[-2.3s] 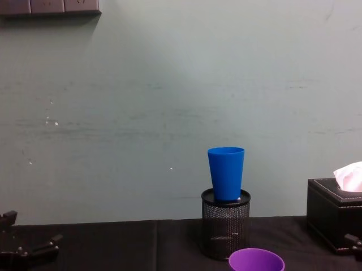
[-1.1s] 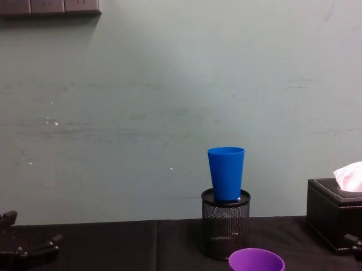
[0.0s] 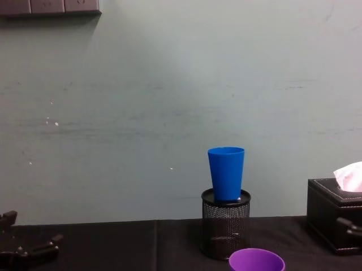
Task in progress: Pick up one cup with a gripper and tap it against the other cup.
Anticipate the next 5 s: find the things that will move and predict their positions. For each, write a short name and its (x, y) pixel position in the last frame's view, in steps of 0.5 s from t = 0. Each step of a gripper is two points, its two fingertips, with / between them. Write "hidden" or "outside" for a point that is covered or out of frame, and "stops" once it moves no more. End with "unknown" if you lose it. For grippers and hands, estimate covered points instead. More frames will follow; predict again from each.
purple plastic cup: (257, 268) (257, 268) (257, 268) (256, 268) (255, 268) (254, 268) (254, 268) (254, 268) (254, 268) (256, 262) (258, 255)
right gripper: (338, 221)/(361, 204) (325, 258)/(353, 243) (296, 270)/(325, 263) (271, 270)/(302, 264) (257, 270)/(287, 260) (242, 270)/(272, 256) (236, 270)/(264, 255) (236, 270)/(262, 256) (235, 270)/(259, 257) (236, 262)/(260, 245) (237, 252)/(261, 231)

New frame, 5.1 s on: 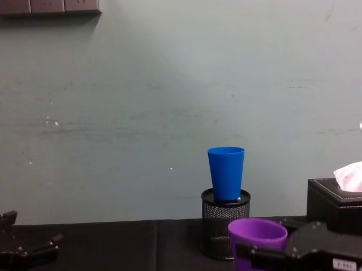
purple plastic cup: (258, 254) (259, 222) (255, 212) stops
right gripper: (237, 250)/(261, 228) (238, 211)/(262, 191) (234, 199)/(257, 181) stops

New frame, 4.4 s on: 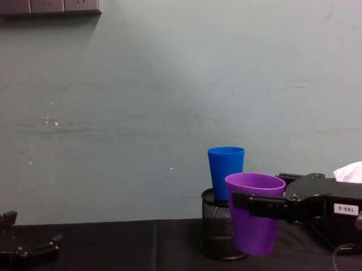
purple plastic cup: (255, 212) (255, 212) (255, 212) (253, 205) (251, 198) (246, 193) (240, 189) (236, 184) (235, 181) (234, 178) (233, 175)
right gripper: (234, 200)/(257, 182) (234, 200)/(257, 182) (234, 200)/(257, 182) (232, 192)/(256, 176) (230, 185)/(254, 170) (226, 181)/(249, 167) (221, 176)/(243, 164) (217, 172)/(238, 161) (217, 168)/(237, 158) (216, 165)/(237, 155) (215, 162)/(236, 153)

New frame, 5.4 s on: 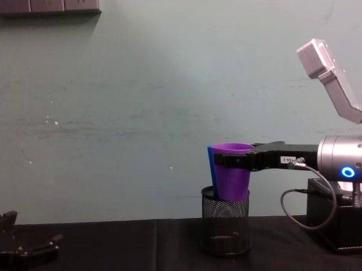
purple plastic cup: (232, 171) (232, 171) (232, 171) (232, 171) (232, 171) (232, 171) (233, 172) (234, 178) (237, 190) (243, 224) (243, 259)
right gripper: (214, 159)/(235, 150) (214, 159)/(235, 150) (215, 159)/(235, 150) (215, 159)/(235, 150) (215, 159)/(235, 150) (215, 159)/(235, 150) (215, 160)/(235, 150) (215, 166)/(235, 154) (217, 177)/(239, 164) (222, 215)/(244, 194) (222, 262)/(244, 236)

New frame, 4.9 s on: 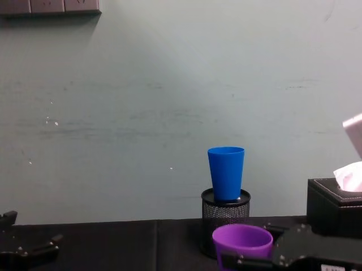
purple plastic cup: (243, 257) (243, 265) (244, 267) stops
right gripper: (222, 260)/(244, 233) (223, 270)/(244, 252) (222, 270)/(246, 250) (220, 267)/(248, 239) (231, 257)/(261, 225) (259, 246)/(295, 220) (287, 234)/(330, 214) (304, 227)/(351, 210) stops

